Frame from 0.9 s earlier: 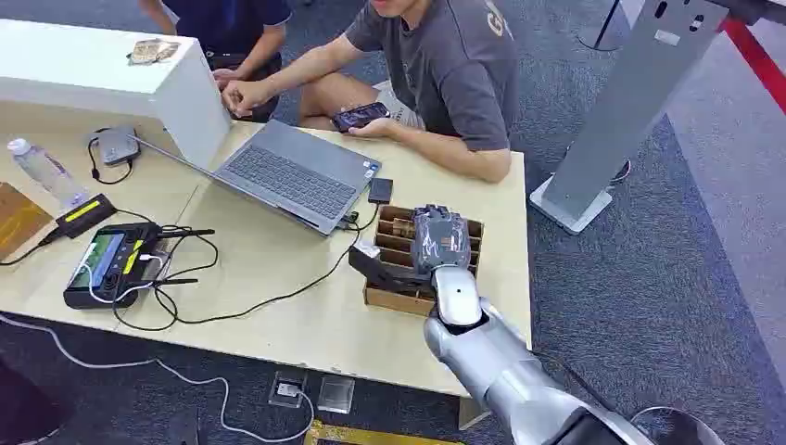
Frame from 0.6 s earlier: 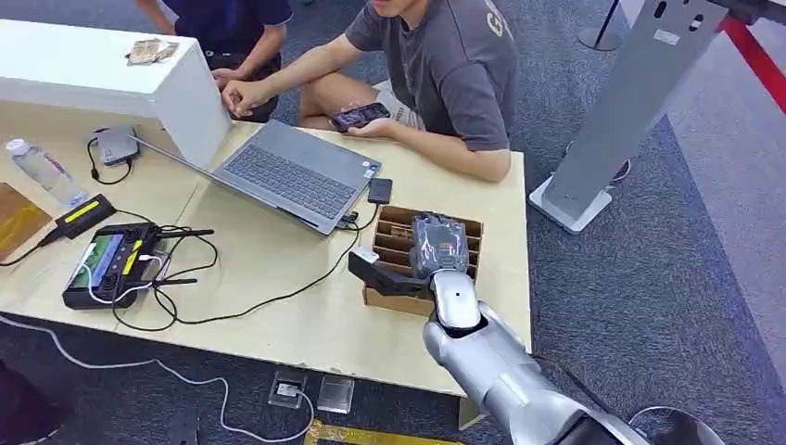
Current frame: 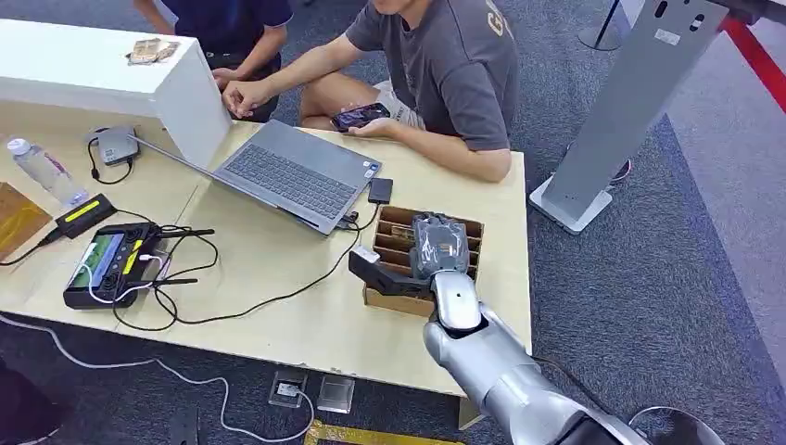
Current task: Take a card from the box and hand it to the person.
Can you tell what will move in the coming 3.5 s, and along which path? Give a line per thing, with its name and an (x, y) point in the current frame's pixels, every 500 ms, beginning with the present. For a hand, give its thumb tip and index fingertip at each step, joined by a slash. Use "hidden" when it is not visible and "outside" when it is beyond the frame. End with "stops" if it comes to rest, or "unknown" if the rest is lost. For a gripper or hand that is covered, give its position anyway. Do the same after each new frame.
small tan printed card: (408, 232) hidden hidden (392, 235) hidden (411, 141) (434, 126) (464, 104)
five-fingered robot hand: (415, 234)/(419, 219) (402, 238)/(405, 221) (399, 241)/(403, 222) (398, 240)/(403, 222) (403, 215)/(404, 200) (422, 170)/(420, 158) (449, 135)/(448, 124) (474, 116)/(474, 104)
human hand of person in gray shirt on the left: (233, 96)/(237, 113) (232, 96)/(236, 112) (232, 95)/(236, 112) (232, 93)/(233, 109) (287, 71)/(296, 93) (361, 97)/(349, 135) (412, 89)/(409, 134) (440, 58)/(462, 102)

